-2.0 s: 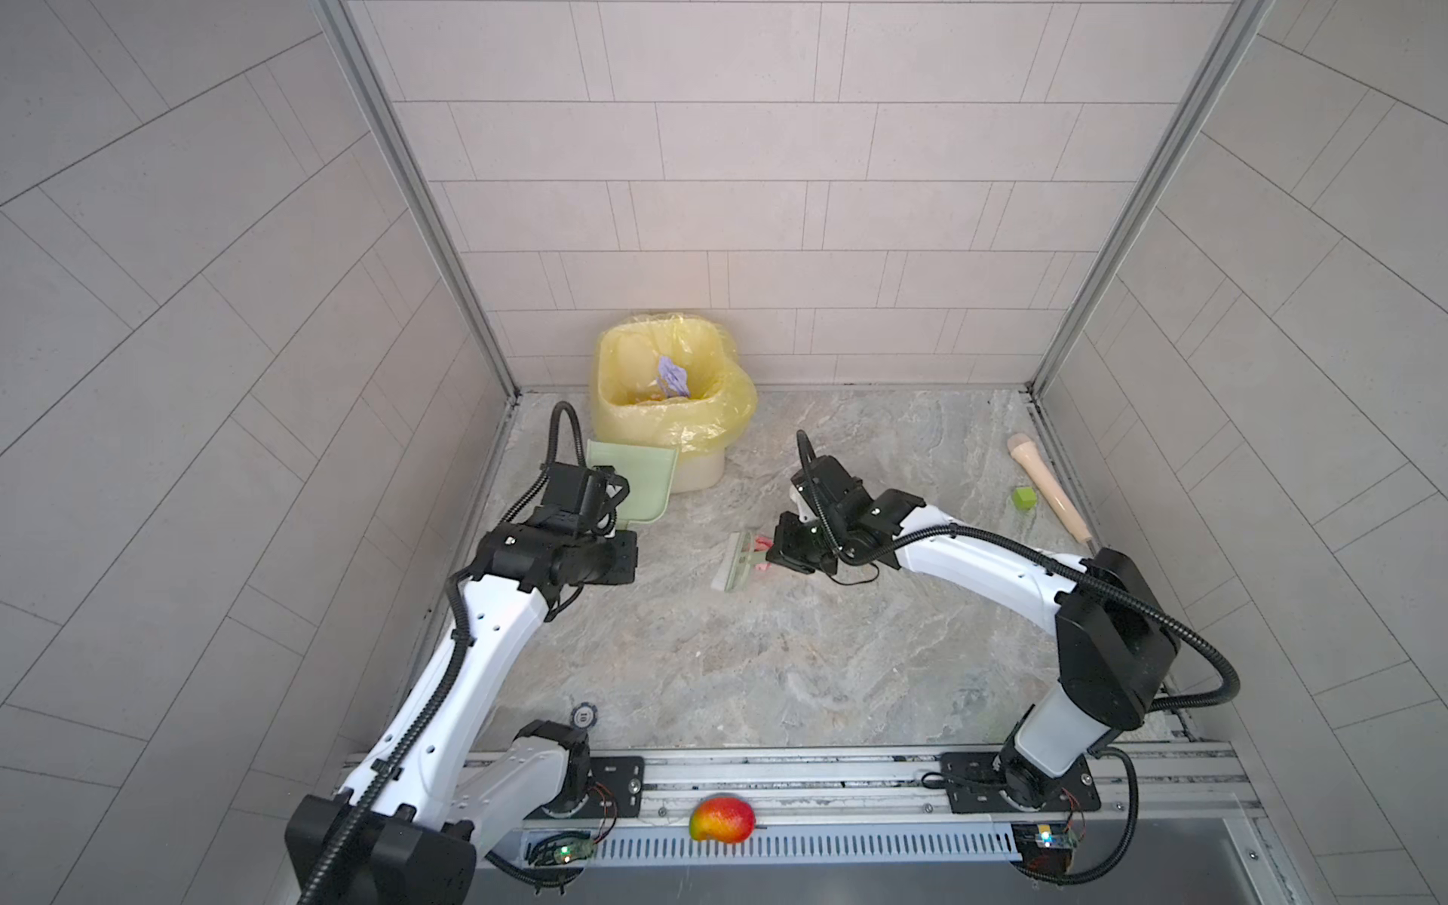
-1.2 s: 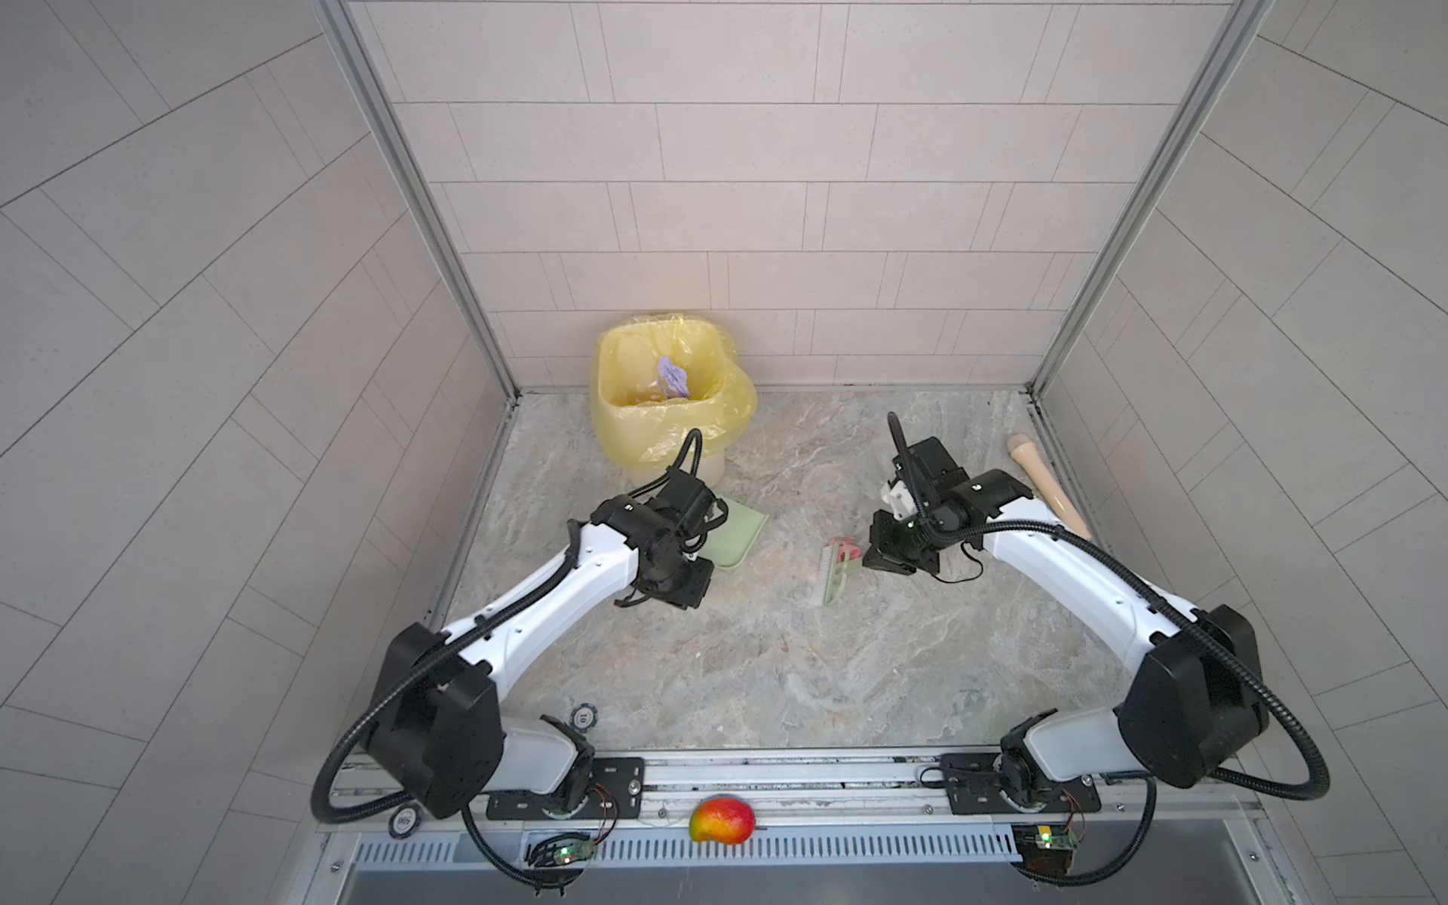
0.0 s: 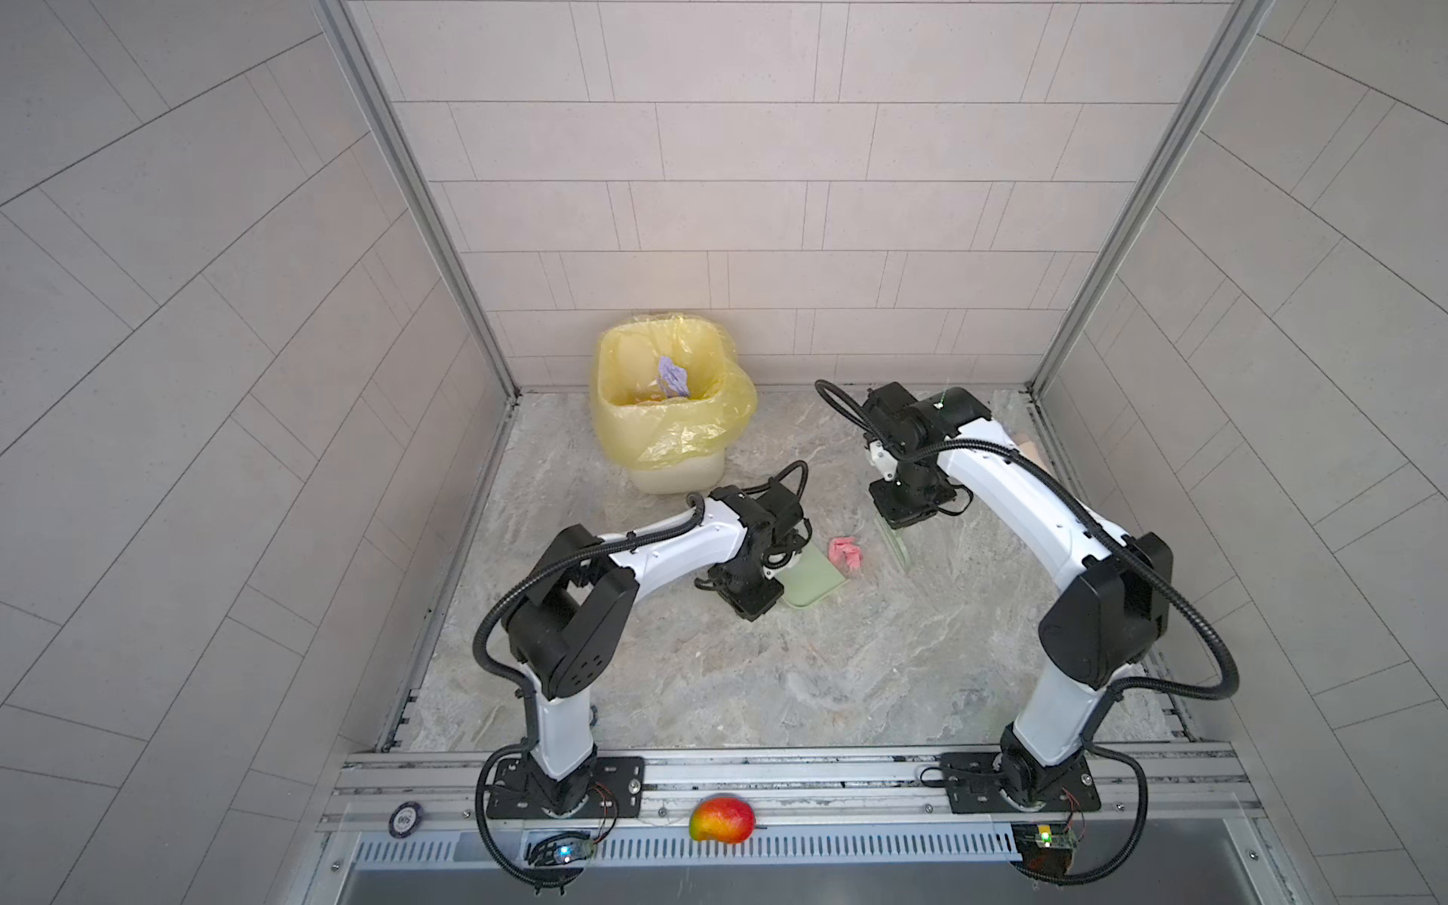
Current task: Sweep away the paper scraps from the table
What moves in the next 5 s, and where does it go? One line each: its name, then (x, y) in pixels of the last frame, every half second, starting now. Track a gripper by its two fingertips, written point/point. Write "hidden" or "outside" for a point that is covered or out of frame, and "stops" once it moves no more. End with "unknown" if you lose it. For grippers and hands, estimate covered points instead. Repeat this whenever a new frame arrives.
green dustpan: (801, 575) (803, 591) (808, 591) (808, 591) (808, 591) (808, 591) (808, 591) (808, 590) (808, 588) (800, 560) (757, 502)
green hand brush: (896, 536) (894, 534) (876, 538) (854, 554) (845, 560) (849, 549) (832, 531) (823, 545) (833, 541) (874, 527) (877, 542)
pink paper scrap: (844, 552) (844, 552) (844, 552) (824, 569) (813, 579) (814, 579) (813, 581) (807, 587) (801, 591) (795, 562) (751, 505)
left gripper: (758, 591)/(765, 600) (760, 597)/(765, 606) (765, 595)/(769, 604) (765, 595)/(769, 604) (765, 595)/(769, 604) (765, 595)/(769, 604) (765, 595)/(769, 604) (765, 595)/(769, 604) (765, 593)/(769, 602) (757, 576)/(764, 585) (712, 531)/(721, 541)
right gripper: (887, 514)/(896, 516) (880, 509)/(889, 511) (864, 514)/(873, 514) (846, 531)/(855, 531) (840, 538)/(849, 538) (847, 527)/(856, 528) (831, 512)/(840, 514) (826, 524)/(835, 527) (837, 520)/(846, 525) (886, 513)/(890, 522) (894, 527)/(897, 536)

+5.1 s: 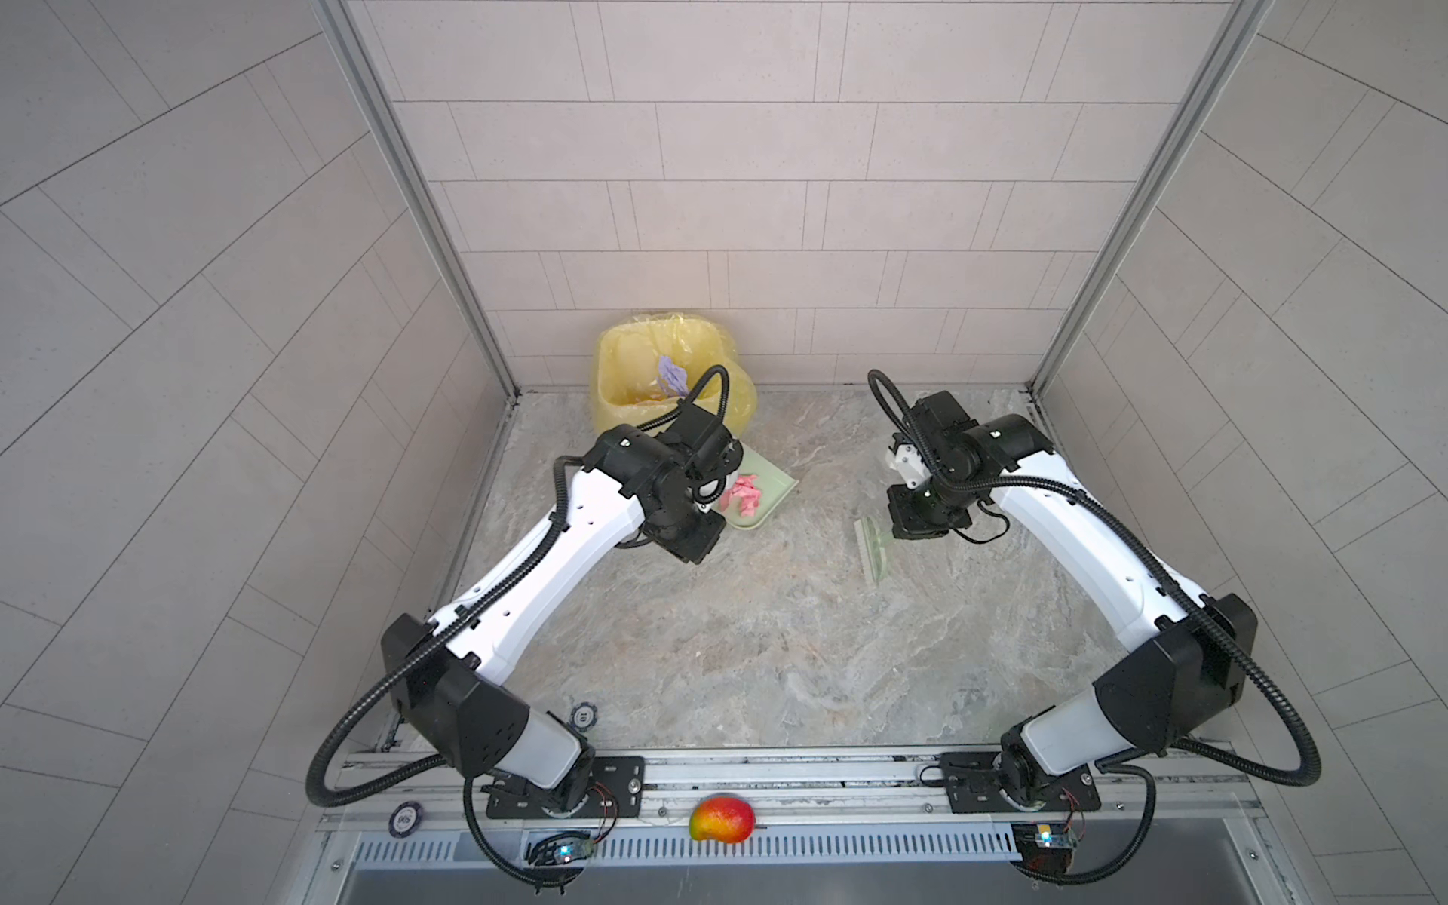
green dustpan: (749, 491) (667, 435) (608, 393) (589, 360) (595, 327) (617, 319) (642, 330) (636, 321) (742, 379) (783, 434) (779, 487)
green hand brush: (878, 545) (872, 538) (870, 535) (871, 537) (871, 539) (872, 541) (873, 541) (873, 541) (867, 512) (859, 507) (851, 518)
pink paper scrap: (742, 493) (666, 442) (614, 400) (600, 382) hidden hidden hidden hidden (654, 387) stops
left gripper: (704, 523)/(713, 532) (631, 476)/(642, 482) (585, 435)/(596, 440) (579, 402)/(590, 406) (598, 371)/(609, 376) (630, 359)/(641, 363) (667, 362)/(677, 367) (661, 353)/(670, 357) (725, 424)/(734, 430) (749, 480)/(759, 487) (746, 526)/(756, 533)
right gripper: (896, 529)/(898, 538) (893, 519)/(895, 528) (893, 514)/(896, 523) (896, 514)/(898, 523) (896, 515)/(898, 524) (897, 516)/(899, 525) (898, 516)/(901, 525) (898, 516)/(901, 525) (893, 493)/(896, 502) (891, 496)/(897, 507) (890, 516)/(903, 531)

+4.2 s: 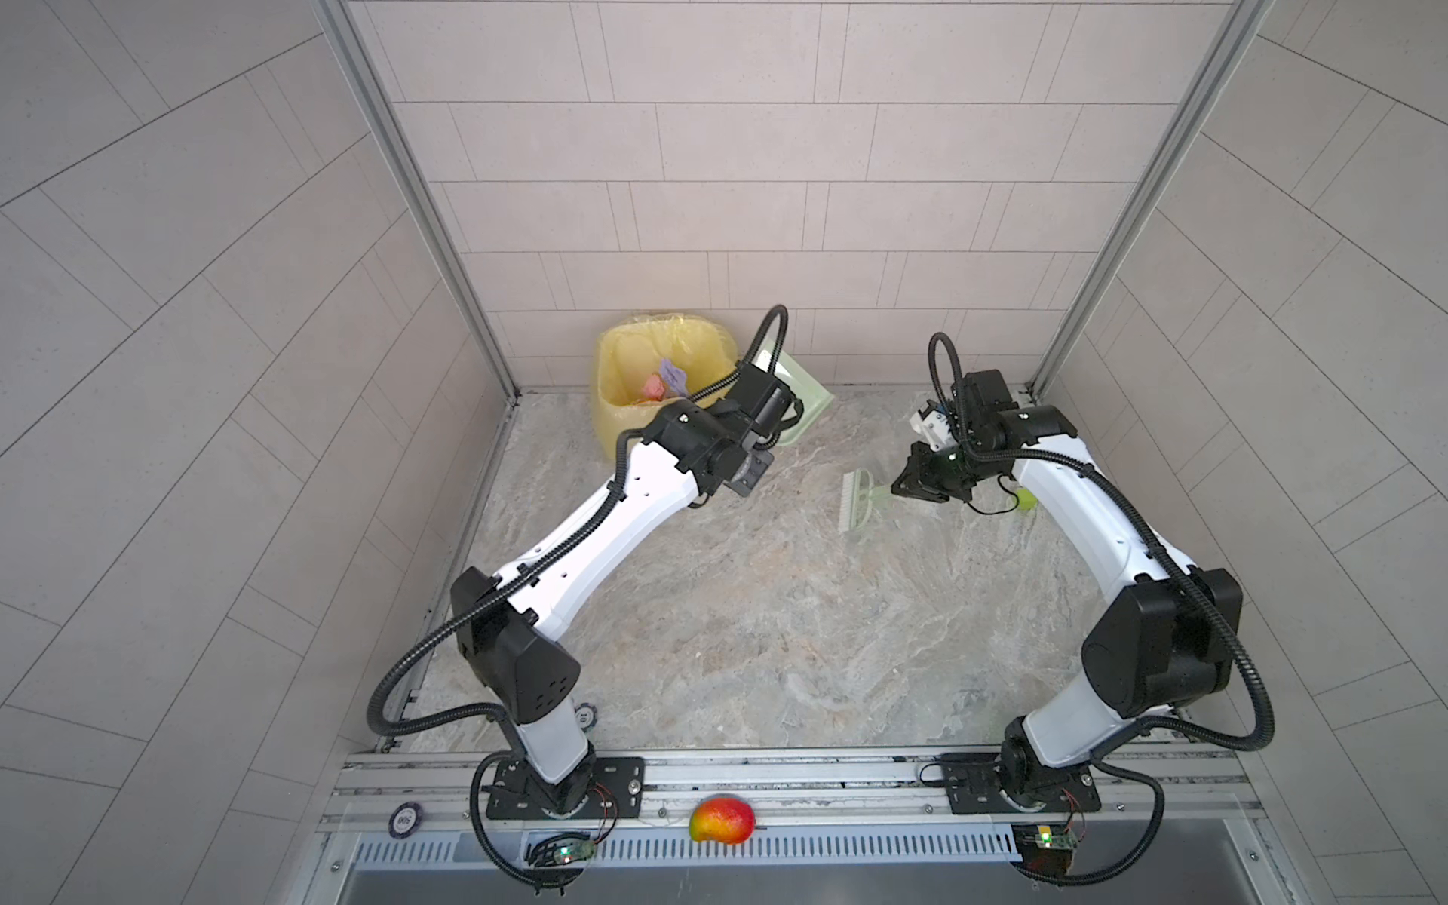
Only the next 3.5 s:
green dustpan: (785, 403) (781, 455) (777, 508) (774, 550) stops
green hand brush: (864, 500) (856, 511) (848, 523) stops
left gripper: (751, 452)/(760, 459) (748, 499)/(758, 505) (745, 545)/(755, 551) (740, 581)/(756, 588) (721, 572)/(746, 580) (680, 542)/(711, 548) (628, 536)/(679, 537) (577, 530)/(646, 527)
right gripper: (891, 484)/(894, 493) (891, 504)/(899, 517) (890, 525)/(905, 540) (891, 541)/(912, 559) (907, 513)/(924, 533) (932, 488)/(936, 521) (930, 505)/(969, 526) (928, 523)/(1001, 530)

